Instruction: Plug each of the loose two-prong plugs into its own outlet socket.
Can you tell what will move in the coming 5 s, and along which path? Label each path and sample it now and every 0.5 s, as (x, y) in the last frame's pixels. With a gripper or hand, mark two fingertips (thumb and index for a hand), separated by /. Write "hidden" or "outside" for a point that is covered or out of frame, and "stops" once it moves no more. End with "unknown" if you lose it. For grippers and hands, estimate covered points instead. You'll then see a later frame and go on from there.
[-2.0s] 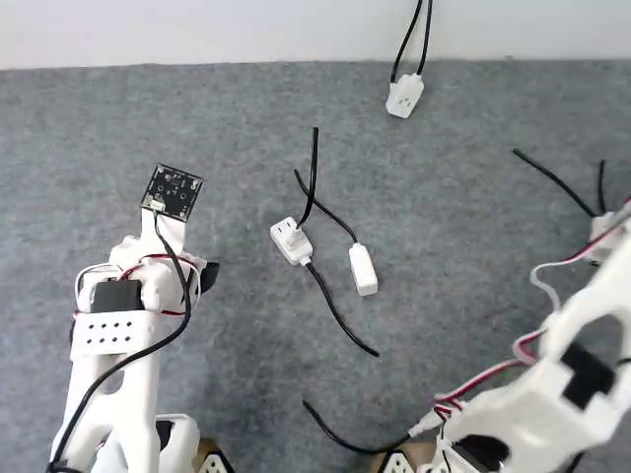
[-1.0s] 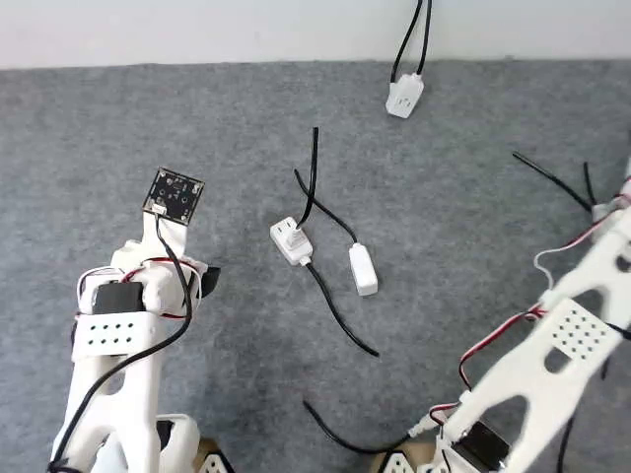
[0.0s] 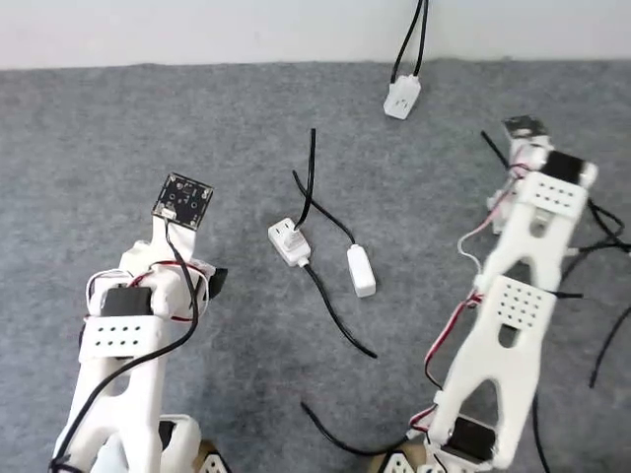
white outlet socket with plug inserted: (539, 216) (534, 225) (529, 235) (524, 238) (516, 233) (497, 224) stops
left gripper: (175, 260)/(228, 269) (175, 261)/(228, 269) (175, 261)/(229, 270) (180, 262)/(233, 272) (189, 265)/(242, 277) (187, 270)/(241, 284) (187, 265)/(241, 277) (178, 257)/(232, 267) stops
right gripper: (527, 215)/(544, 222) (539, 230)/(561, 239) (550, 245)/(577, 256) (541, 250)/(572, 261) (503, 241)/(538, 251) (458, 243)/(496, 253) (431, 253)/(469, 256) (456, 229)/(495, 234) (459, 304)/(499, 303) (452, 324)/(491, 321) (445, 338)/(485, 333)

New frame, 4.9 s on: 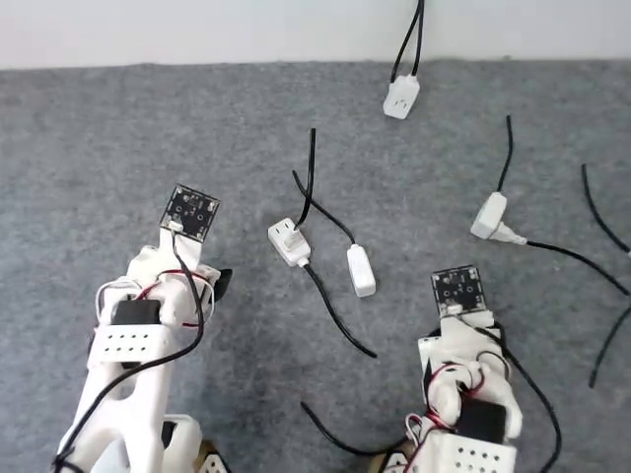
white two-prong plug with black cord: (422, 427) (416, 427) (417, 414) (457, 340) (503, 261) (404, 282) stops
right gripper: (446, 337)/(485, 332) (445, 341)/(484, 335) (444, 345)/(483, 338) (444, 345)/(483, 338) (444, 345)/(483, 338) (442, 345)/(482, 337) (435, 336)/(483, 321) (427, 303)/(488, 271) (390, 277)/(440, 252) (389, 284)/(426, 263) (394, 287)/(416, 272)
human hand: outside outside (427, 422)/(414, 390) (461, 353)/(466, 330) (511, 266)/(525, 241) outside outside outside outside outside outside

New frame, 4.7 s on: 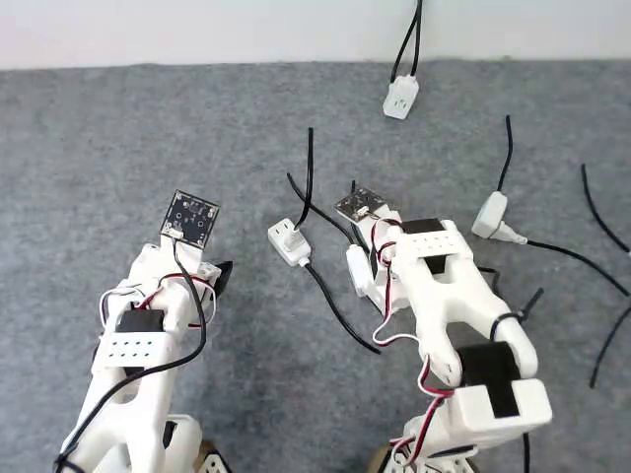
white two-prong plug with black cord: (404, 282) (404, 282) (410, 275) (421, 219) (399, 159) (323, 189) (304, 259) (298, 273) (309, 288) (312, 293) (322, 299)
left gripper: (180, 251)/(233, 261) (180, 251)/(233, 261) (180, 251)/(233, 261) (178, 232)/(231, 244) (223, 204)/(282, 234) (280, 229)/(336, 283) (263, 236)/(316, 298) (270, 255)/(319, 326) (268, 265)/(316, 338) (272, 270)/(321, 342) (275, 263)/(326, 332)
right gripper: (390, 289)/(423, 270) (396, 286)/(412, 274) (404, 279)/(416, 269) (414, 223)/(427, 212) (385, 160)/(403, 148) (299, 189)/(319, 172) (285, 261)/(303, 246) (280, 277)/(299, 260) (291, 290)/(307, 272) (294, 294)/(309, 276) (305, 302)/(319, 283)

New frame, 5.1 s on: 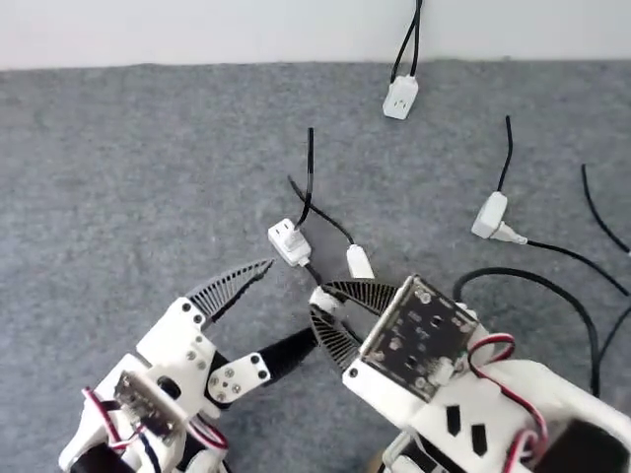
white two-prong plug with black cord: (326, 302) (336, 311) (323, 286) (338, 257) (356, 256) (362, 259) (364, 264) (383, 268) (376, 268) (385, 249) (370, 207)
white outlet socket with black cord: (361, 270) (361, 270) (361, 270) hidden (361, 270) (362, 270) (365, 270) (385, 269) stops
left gripper: (275, 258)/(326, 326) (261, 251)/(319, 309) (227, 203)/(293, 237) (198, 167)/(257, 181) (174, 163)/(233, 168) (162, 158)/(219, 159) (162, 158)/(219, 159) (162, 158)/(219, 158) (162, 157)/(218, 158) (173, 156)/(231, 160) (221, 154)/(284, 169)
right gripper: (311, 305)/(323, 286) (323, 314)/(337, 294) (301, 286)/(317, 270) (324, 262)/(338, 248) (347, 262)/(360, 250) (354, 265)/(366, 253) (355, 269)/(367, 257) (374, 273)/(385, 261) (367, 273)/(378, 261) (374, 252)/(386, 240) (355, 208)/(371, 194)

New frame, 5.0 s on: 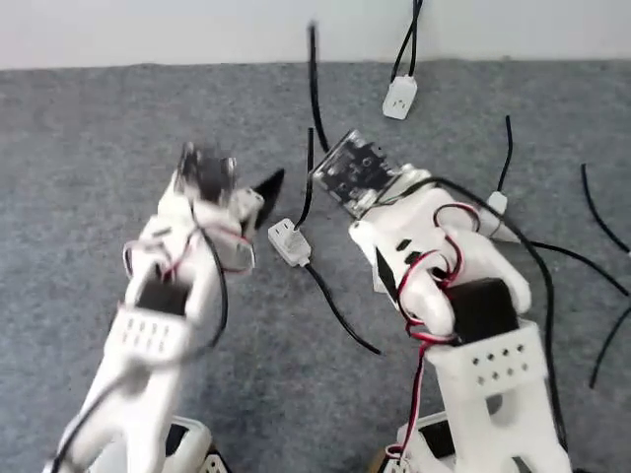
white two-prong plug with black cord: (370, 207) (327, 210) (285, 253) (283, 258) (283, 261) (289, 272) (330, 297) (330, 304) (322, 305) (346, 290) (390, 230)
left gripper: (221, 154)/(284, 169) (260, 218)/(317, 266) (251, 227)/(307, 275) (245, 224)/(305, 267) (245, 224)/(306, 266) (246, 224)/(309, 265) (246, 224)/(311, 263) (233, 215)/(299, 250) (204, 194)/(272, 216) (190, 175)/(255, 186) (190, 172)/(254, 182)
right gripper: (355, 208)/(371, 194) (297, 200)/(315, 181) (255, 247)/(272, 229) (258, 255)/(275, 237) (259, 258)/(275, 240) (269, 272)/(286, 254) (314, 301)/(330, 282) (315, 308)/(331, 290) (307, 309)/(323, 292) (333, 294)/(348, 279) (380, 236)/(393, 223)

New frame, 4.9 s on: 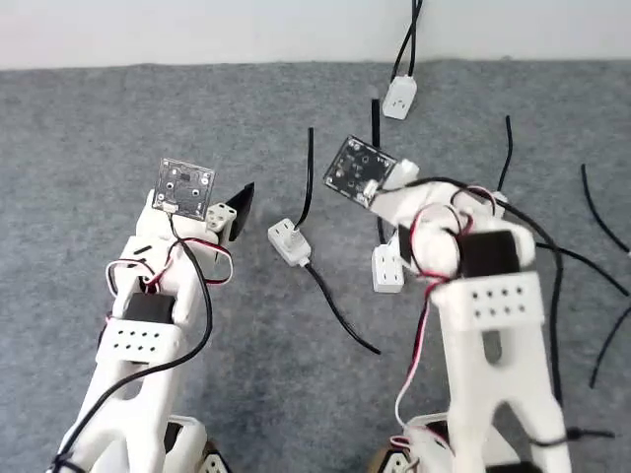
white two-prong plug with black cord: (390, 232) (388, 226) (333, 209) (314, 230) (294, 252) (293, 261) (299, 271) (312, 283) (313, 282) (311, 278) (305, 274)
left gripper: (190, 172)/(254, 182) (190, 172)/(254, 182) (258, 191)/(317, 219) (250, 203)/(309, 238) (241, 215)/(300, 257) (235, 213)/(296, 252) (233, 212)/(297, 247) (233, 212)/(298, 244) (236, 213)/(299, 249) stops
right gripper: (381, 237)/(393, 224) (380, 232)/(391, 219) (320, 213)/(335, 199) (300, 234)/(315, 219) (279, 256)/(295, 239) (278, 265)/(294, 248) (285, 275)/(300, 258) (297, 287)/(313, 270) stops

